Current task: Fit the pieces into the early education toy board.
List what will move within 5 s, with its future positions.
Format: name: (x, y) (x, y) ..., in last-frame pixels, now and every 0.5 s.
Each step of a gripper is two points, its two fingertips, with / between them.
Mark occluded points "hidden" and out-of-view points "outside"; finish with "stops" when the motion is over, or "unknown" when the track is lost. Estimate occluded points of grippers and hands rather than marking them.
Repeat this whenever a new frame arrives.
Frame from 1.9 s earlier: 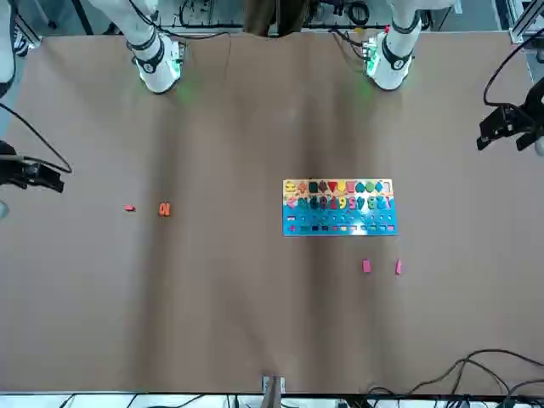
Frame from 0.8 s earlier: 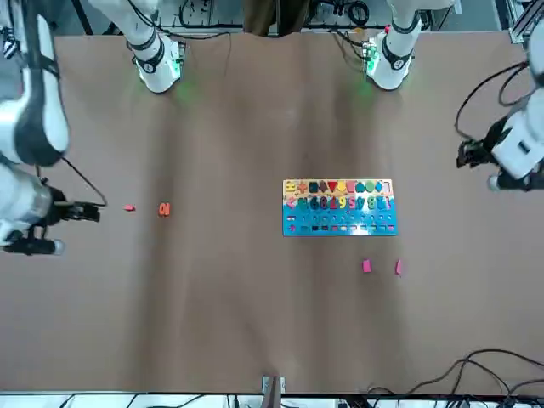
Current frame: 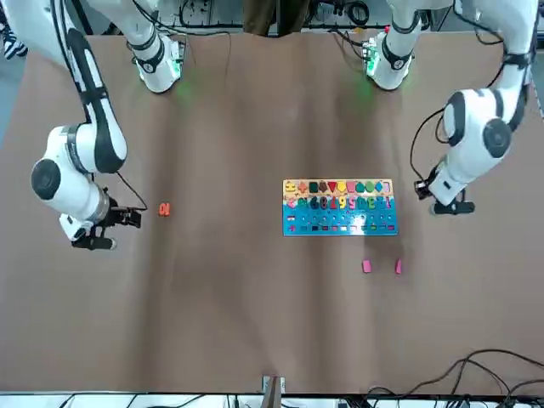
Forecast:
blue number and shape puzzle board: (340, 207) (340, 207) (340, 207) (337, 208) (333, 208) (320, 209) (300, 211) (282, 209) (269, 208) (255, 211) (245, 212)
left gripper: (139, 227)/(141, 217) (154, 224)/(157, 214) (152, 234)/(156, 224) (157, 233)/(161, 222) (162, 232)/(166, 221) (165, 222)/(168, 210) (166, 218)/(170, 206) (164, 216)/(169, 205) (162, 214)/(169, 206) stops
right gripper: (419, 198)/(428, 196) (405, 207)/(415, 205) (399, 207)/(408, 206) (393, 207)/(402, 207) (387, 208)/(396, 209) (372, 209)/(382, 211) (352, 212)/(361, 214) (334, 208)/(343, 209) (319, 205)/(328, 207) (304, 208)/(314, 210) (294, 210)/(303, 212)

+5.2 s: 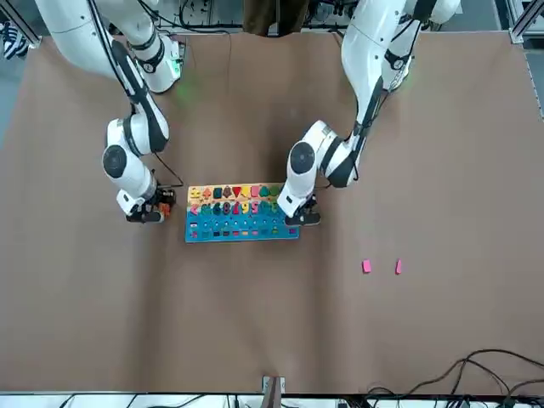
right gripper: (291, 210)/(300, 212) (325, 232)/(337, 234) (349, 249)/(362, 252) (357, 260)/(371, 262) (362, 266)/(375, 268) (361, 266)/(373, 267) (361, 266)/(372, 267) (359, 265)/(369, 266) (353, 263)/(363, 263) (314, 232)/(325, 233) (288, 199)/(299, 199)

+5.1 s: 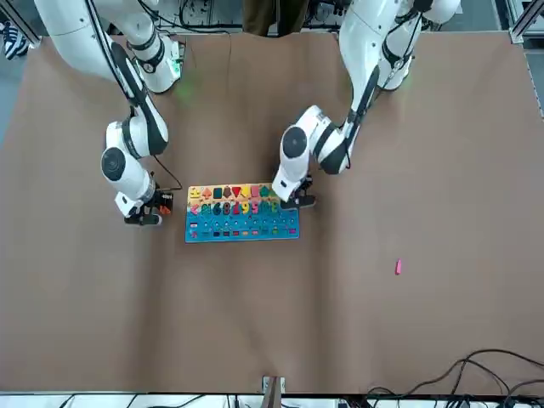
orange number 10 piece: (164, 209) (164, 209) (163, 207) (169, 202) (189, 199) (201, 202) (203, 207) (204, 210) stops
left gripper: (159, 211)/(170, 207) (159, 211)/(170, 207) (158, 209)/(169, 206) (164, 204)/(175, 201) (184, 201)/(195, 197) (196, 203)/(207, 199) (198, 208)/(209, 204) (198, 212)/(210, 207) stops

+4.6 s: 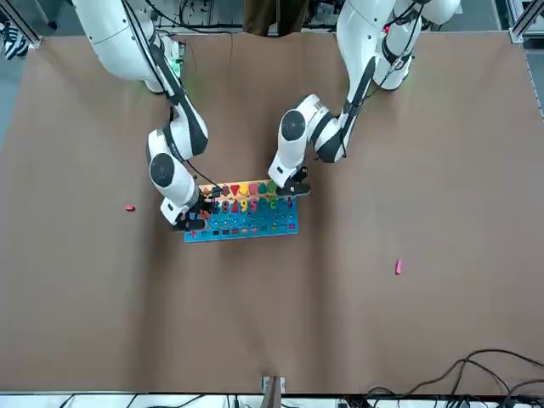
right gripper: (283, 185)/(292, 185) (282, 185)/(293, 185) (282, 185)/(293, 185) (285, 188)/(297, 188) (290, 191)/(302, 192) (321, 213)/(334, 214) (359, 239)/(372, 241) (383, 256)/(397, 257) (394, 265)/(407, 268) stops

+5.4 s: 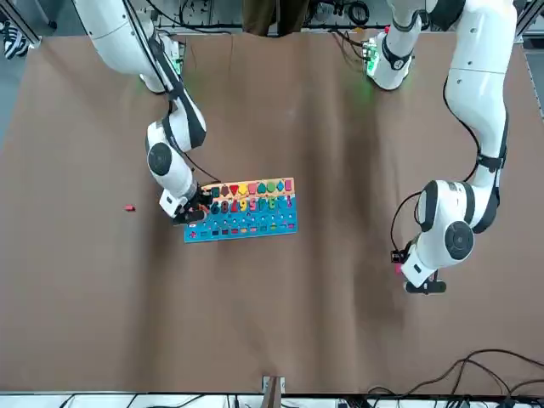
left gripper: (198, 210)/(209, 206) (198, 210)/(210, 206) (198, 210)/(210, 206) (198, 210)/(210, 206) (198, 210)/(210, 206) (197, 210)/(210, 205) (196, 209)/(209, 203) (195, 207)/(209, 201) (193, 206)/(204, 200) (174, 217)/(182, 209) (145, 227)/(149, 217)
right gripper: (395, 264)/(408, 268) (395, 264)/(407, 268) (395, 264)/(406, 268) (395, 265)/(403, 268) (395, 265)/(402, 268) (396, 264)/(403, 267) (397, 263)/(404, 266) (370, 246)/(377, 248) (320, 220)/(327, 222) (288, 204)/(295, 206) (282, 201)/(289, 203)

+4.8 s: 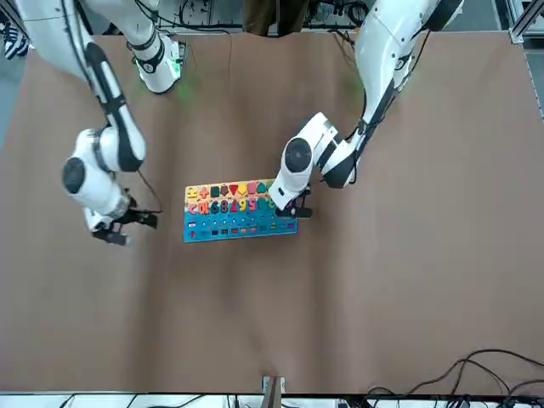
left gripper: (153, 228)/(157, 218) (133, 225)/(137, 215) (130, 222)/(133, 212) (129, 216)/(134, 209) (128, 215)/(134, 208) (128, 214)/(135, 208) (127, 214)/(134, 208) (127, 212)/(134, 207) stops

